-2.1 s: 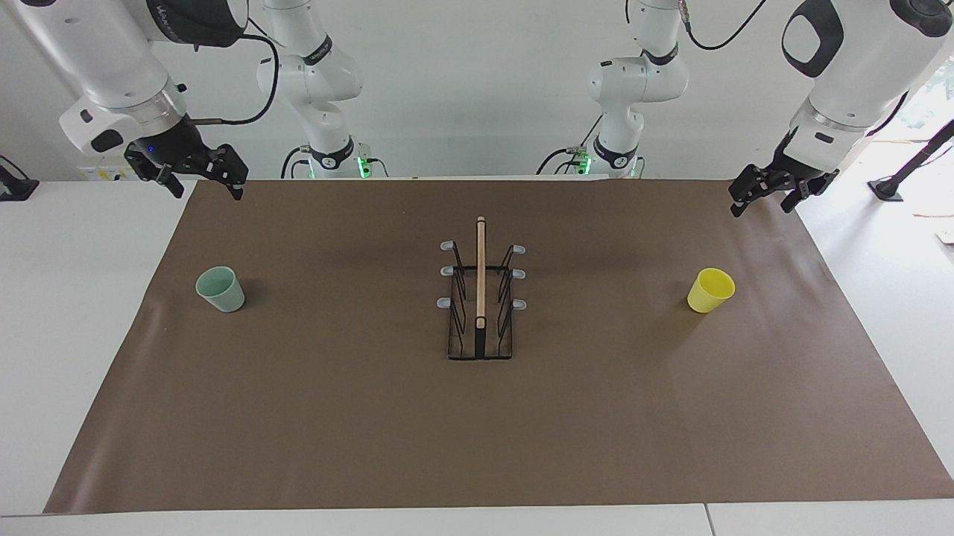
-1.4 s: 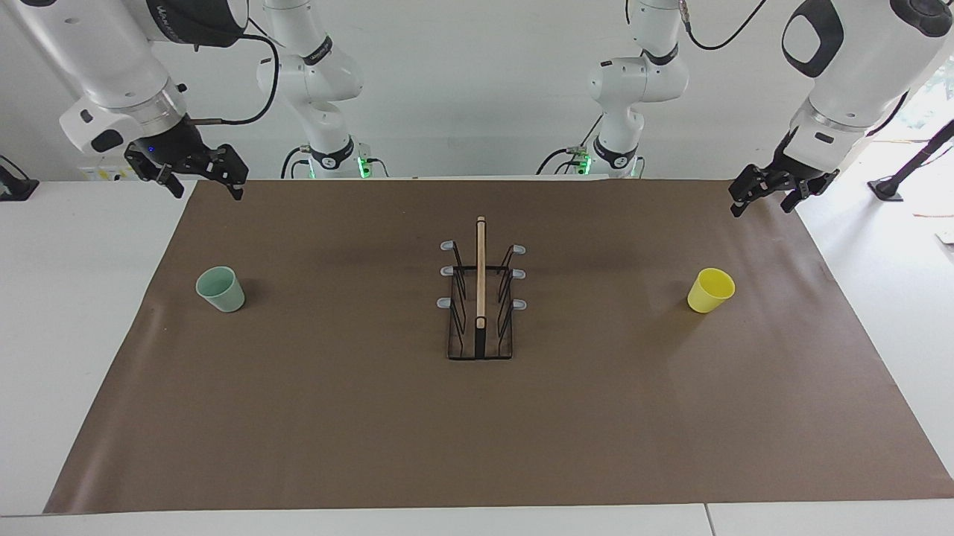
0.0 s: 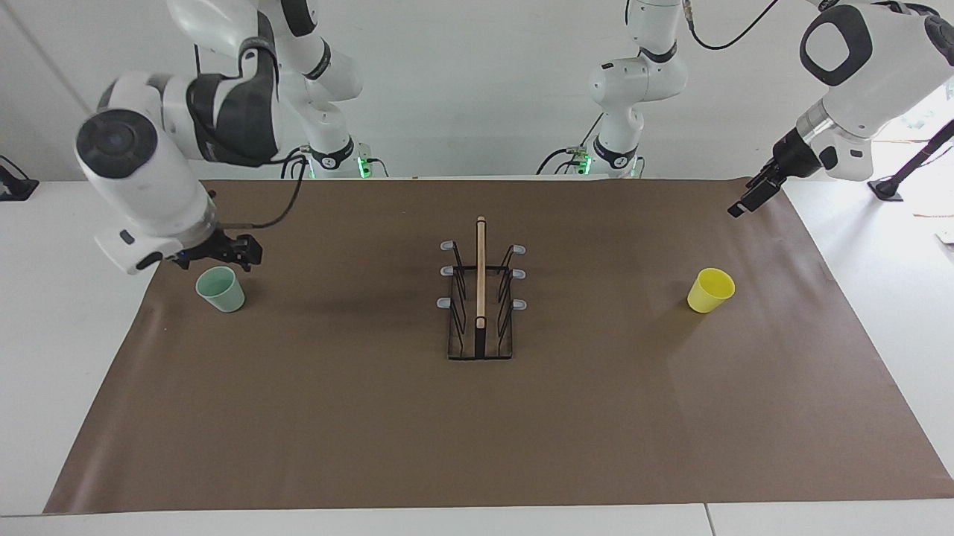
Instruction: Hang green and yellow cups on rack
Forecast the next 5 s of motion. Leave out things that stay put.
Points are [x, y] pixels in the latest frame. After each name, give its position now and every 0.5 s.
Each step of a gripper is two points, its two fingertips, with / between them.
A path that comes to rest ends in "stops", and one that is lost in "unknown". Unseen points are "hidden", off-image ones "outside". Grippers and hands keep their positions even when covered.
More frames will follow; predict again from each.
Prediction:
green cup: [221, 289] [221, 289] [221, 289] [221, 289] [218, 290] [216, 290] [213, 291] [211, 291] [207, 281] [212, 261] [227, 235]
yellow cup: [711, 290] [711, 290] [711, 290] [711, 290] [709, 291] [707, 292] [704, 293] [705, 291] [662, 282] [594, 264] [559, 248]
robot's left gripper: [736, 212]/[752, 189] [745, 256]/[734, 222] [771, 292]/[747, 258] [748, 306]/[722, 276] [732, 305]/[703, 278] [713, 318]/[683, 291] [705, 318]/[684, 299] [725, 322]/[704, 304] [678, 315]/[667, 294] [596, 294]/[600, 274] [573, 272]/[581, 253]
robot's right gripper: [187, 261]/[244, 264] [223, 311]/[274, 303] [245, 310]/[272, 279] [254, 312]/[264, 277] [242, 321]/[247, 285] [227, 322]/[233, 286] [217, 319]/[223, 284] [199, 312]/[207, 281] [196, 307]/[208, 283] [191, 261]/[219, 245] [196, 261]/[223, 240]

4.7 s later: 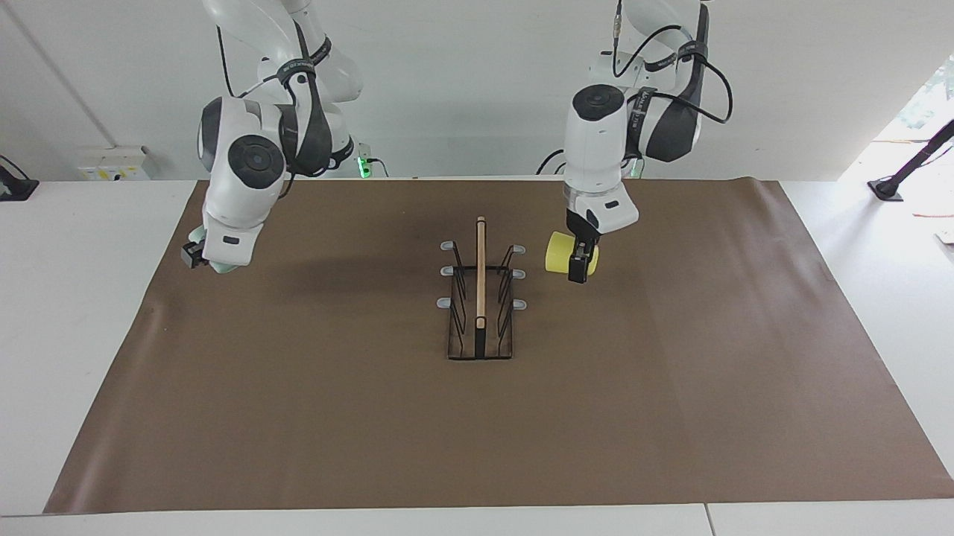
green cup: [218, 253] [234, 222] [257, 193] [304, 175] [356, 177] [406, 211] [434, 229] [447, 232] [449, 245] [453, 256] [451, 257]
yellow cup: [571, 255] [550, 244] [532, 235] [523, 234] [514, 260] stops
robot's left gripper: [583, 283]/[589, 264] [561, 266]/[570, 248] [543, 259]/[554, 243] [534, 259]/[545, 243] [529, 261]/[543, 241] [541, 266]/[556, 243] [605, 277]/[635, 253] [681, 262]/[721, 250] [728, 228]/[772, 223] [731, 217]/[775, 213] [734, 216]/[778, 213]
robot's right gripper: [201, 260]/[230, 245] [201, 255]/[227, 233] [262, 208]/[285, 183] [324, 193]/[339, 159] [368, 201]/[380, 165] [416, 233]/[427, 202] [444, 249]/[457, 222] [454, 252]/[467, 226] [458, 265]/[470, 240] [460, 275]/[472, 250] [454, 273]/[472, 236]

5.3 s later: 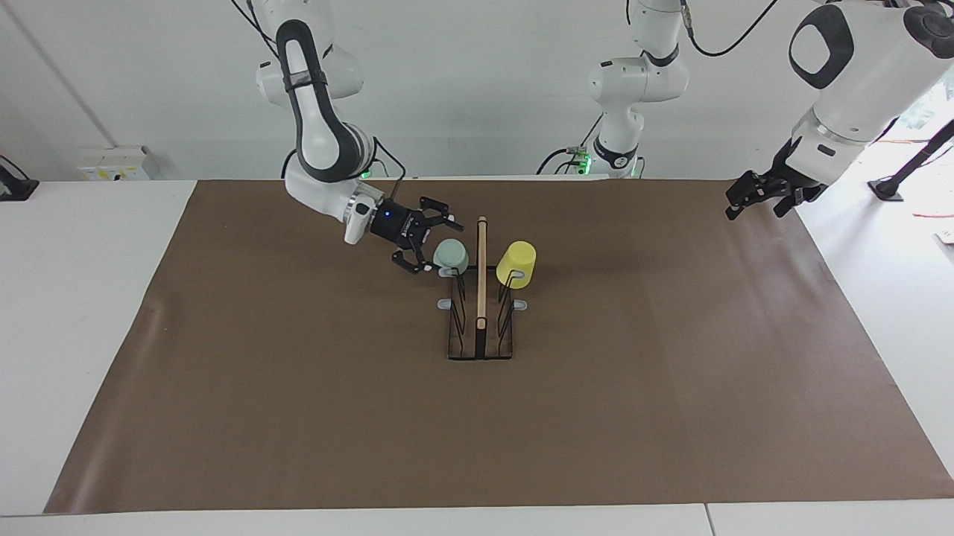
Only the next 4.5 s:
robot's right gripper: [446, 269]/[463, 231] [381, 258]/[396, 218] [307, 240]/[326, 196] [234, 219]/[274, 183] [220, 211]/[274, 191] [202, 201]/[258, 194] [188, 199]/[243, 195] [178, 200]/[233, 198] [180, 196]/[234, 194] [170, 198]/[225, 197]

